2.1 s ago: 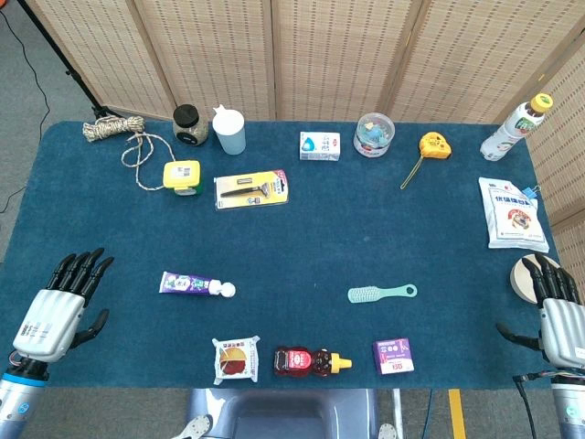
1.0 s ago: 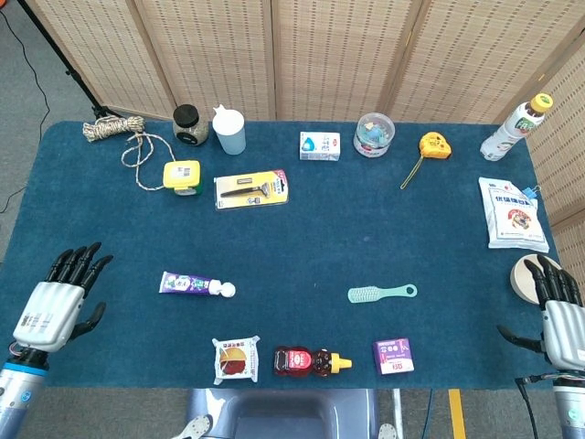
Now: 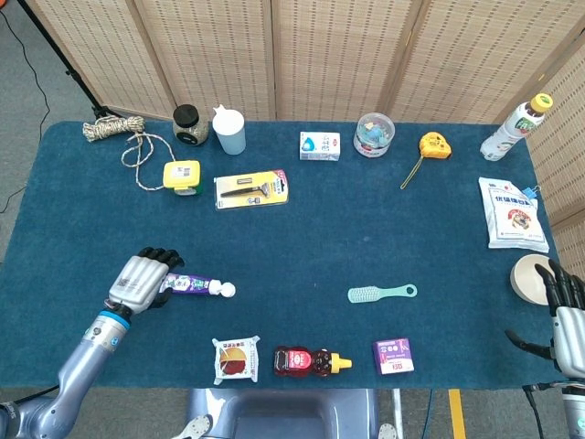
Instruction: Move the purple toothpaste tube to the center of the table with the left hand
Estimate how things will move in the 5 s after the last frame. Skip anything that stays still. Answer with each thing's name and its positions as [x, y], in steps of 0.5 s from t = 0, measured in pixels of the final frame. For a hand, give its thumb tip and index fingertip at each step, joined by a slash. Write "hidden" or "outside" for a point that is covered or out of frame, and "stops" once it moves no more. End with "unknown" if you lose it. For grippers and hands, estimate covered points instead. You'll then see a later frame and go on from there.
purple toothpaste tube: [195, 284] [195, 284] [197, 284] [198, 282] [197, 280] [198, 290] [198, 284] [211, 279] [237, 281] [263, 286] [282, 286]
left robot hand: [170, 290]/[183, 263] [188, 293]/[201, 267] [203, 294]/[214, 272] [206, 293]/[217, 273] [207, 291]/[218, 273] [210, 296]/[220, 281] [209, 291]/[221, 273] [223, 284]/[237, 268] [248, 286]/[263, 270] [273, 292]/[288, 275] [292, 291]/[306, 273]
right robot hand: [506, 331]/[536, 265] [511, 332]/[541, 266] [517, 335]/[551, 270] [520, 337]/[555, 272] [524, 339]/[560, 273] [524, 340]/[561, 274] [514, 335]/[548, 269] [487, 324]/[515, 255] [449, 316]/[468, 247] [422, 314]/[437, 245] [401, 314]/[412, 246]

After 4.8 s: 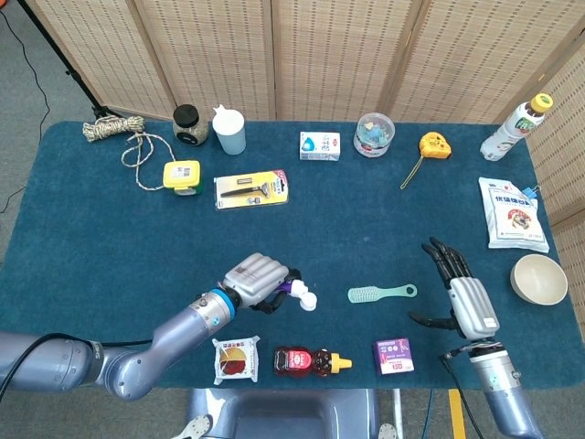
purple toothpaste tube: [274, 287] [290, 284] [307, 288] [316, 286] [318, 288] [320, 289] [322, 285] [324, 284] [324, 287] [322, 289] [308, 284]
left robot hand: [284, 293]/[299, 275] [301, 288]/[314, 271] [317, 293]/[330, 274] [327, 291]/[339, 272] [329, 293]/[342, 274] [332, 294]/[345, 276] [333, 290]/[346, 271] [336, 289]/[349, 271] [335, 292]/[349, 276] [333, 295]/[347, 278] [320, 290]/[333, 272]
right robot hand: [409, 314]/[422, 245] [391, 314]/[399, 247] [375, 308]/[383, 240] [369, 307]/[378, 240] [367, 305]/[377, 237] [367, 304]/[378, 235] [369, 303]/[380, 237] [368, 305]/[377, 236] [369, 301]/[379, 233] [370, 298]/[380, 230] [378, 294]/[389, 227]

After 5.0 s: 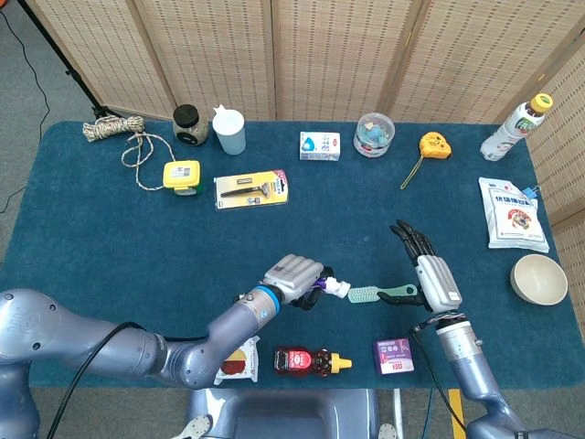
purple toothpaste tube: [307, 284] [289, 276] [283, 278] [282, 273] [285, 273] [295, 274] [307, 273] [319, 276] [310, 271] stops
left robot hand: [319, 289]/[332, 272] [300, 282]/[314, 265] [293, 284]/[308, 266] [293, 279]/[306, 261] [295, 278]/[309, 260] [305, 278]/[318, 260] [318, 279]/[330, 260] [330, 281]/[343, 262] [323, 275]/[335, 256] stops
right robot hand: [378, 294]/[390, 227] [384, 294]/[399, 228] [385, 293]/[402, 227] [387, 289]/[408, 234] [434, 260]/[411, 238] [454, 247]/[411, 236] [453, 244]/[407, 233] [437, 244]/[394, 233] [409, 243]/[374, 231] [388, 241]/[363, 229] [388, 240]/[367, 228]

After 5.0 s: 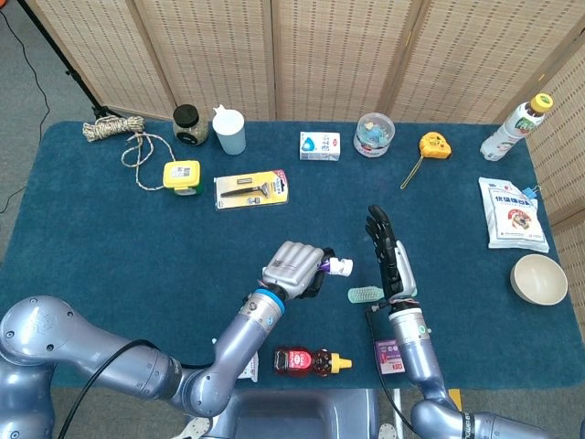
purple toothpaste tube: [308, 269] [314, 272] [319, 274] [324, 276] [327, 277] [328, 278] [326, 280] [325, 281] [323, 280] [302, 277] [279, 278]
left robot hand: [321, 273]/[333, 253] [328, 273]/[339, 254] [333, 275]/[344, 256] [339, 277]/[349, 258] [342, 278]/[353, 259] [345, 279]/[355, 260] [346, 280]/[356, 260] [346, 280]/[356, 261] [344, 278]/[355, 259] [322, 275]/[334, 256] [300, 278]/[311, 260]
right robot hand: [388, 240]/[367, 228] [388, 239]/[364, 228] [386, 240]/[360, 229] [380, 241]/[357, 230] [376, 241]/[353, 231] [373, 241]/[349, 232] [371, 241]/[348, 232] [369, 241]/[347, 232] [369, 241]/[345, 232] [379, 239]/[357, 228] [393, 238]/[376, 224]

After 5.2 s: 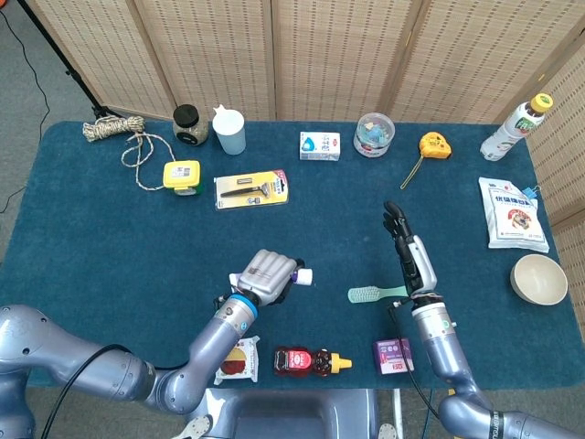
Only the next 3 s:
purple toothpaste tube: [271, 280] [278, 278] [283, 283] stops
left robot hand: [292, 282]/[303, 263] [281, 291]/[304, 252] [263, 272]/[283, 235] [196, 258]/[212, 222] [121, 262]/[134, 233] [75, 277]/[88, 255] [61, 295]/[74, 275]
right robot hand: [399, 239]/[384, 223] [416, 236]/[403, 221] [423, 237]/[419, 218] [408, 258]/[439, 220] [429, 271]/[455, 214] [465, 287]/[484, 223] [490, 313]/[511, 250]

